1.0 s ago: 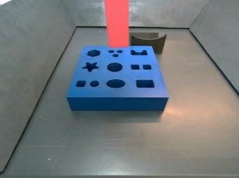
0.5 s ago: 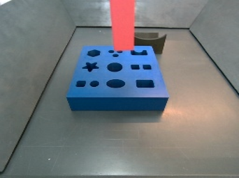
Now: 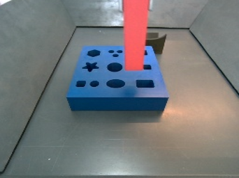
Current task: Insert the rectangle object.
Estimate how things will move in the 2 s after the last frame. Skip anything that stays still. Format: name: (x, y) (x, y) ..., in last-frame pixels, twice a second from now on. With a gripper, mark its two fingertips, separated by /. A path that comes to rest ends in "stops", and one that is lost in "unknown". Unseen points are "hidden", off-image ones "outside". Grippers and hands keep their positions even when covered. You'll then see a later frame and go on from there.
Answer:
red rectangular peg: (135, 31) (147, 41) (157, 48) (152, 53) (147, 62)
robot gripper: (122, 12)/(150, 11) (135, 25)/(163, 25) (145, 34)/(174, 33) (140, 39)/(167, 39) (136, 49)/(162, 50)

